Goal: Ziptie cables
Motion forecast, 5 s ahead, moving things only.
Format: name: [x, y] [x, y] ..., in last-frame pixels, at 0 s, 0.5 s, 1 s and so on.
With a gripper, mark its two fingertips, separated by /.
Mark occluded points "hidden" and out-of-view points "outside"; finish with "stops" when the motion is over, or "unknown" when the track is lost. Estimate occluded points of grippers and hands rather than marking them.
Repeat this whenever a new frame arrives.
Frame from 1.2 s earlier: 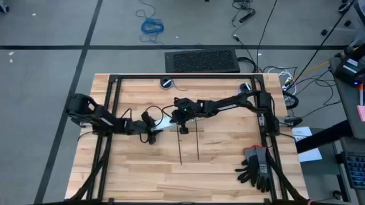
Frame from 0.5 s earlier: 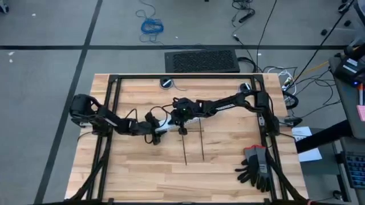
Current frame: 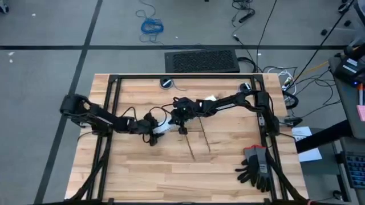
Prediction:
white slotted cable duct: [186, 113] [186, 112] [190, 109] [192, 107] stops
black zip tie: [189, 141] [189, 139] [190, 135] [192, 133] stops
black zip tie: [204, 133] [205, 130] [207, 127] [209, 125] stops
left gripper: [164, 134]/[159, 124] [153, 130]/[147, 122] [155, 128]/[149, 120] [155, 124]/[149, 116] [155, 121]/[149, 114] [159, 118]/[153, 109] [163, 116]/[159, 105] [162, 113]/[159, 103] [150, 112]/[147, 102] [146, 117]/[144, 107] [146, 119]/[144, 108]
right gripper: [168, 124]/[168, 122] [168, 121]/[168, 120] [182, 108]/[182, 107] [199, 98]/[199, 97] [210, 91]/[210, 90] [209, 95]/[209, 93] [217, 104]/[217, 103] [224, 110]/[224, 109] [227, 107]/[227, 106] [228, 110]/[228, 109] [226, 116]/[226, 115]

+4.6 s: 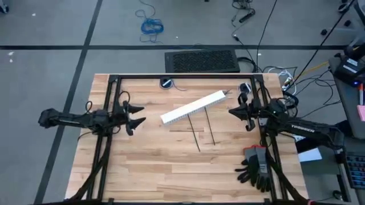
right gripper: [228, 112]/[228, 110] [225, 117]/[225, 116] [229, 113]/[229, 111] [238, 110]/[238, 109] [234, 106]/[234, 105] [228, 114]/[228, 113] [227, 115]/[227, 114] stops

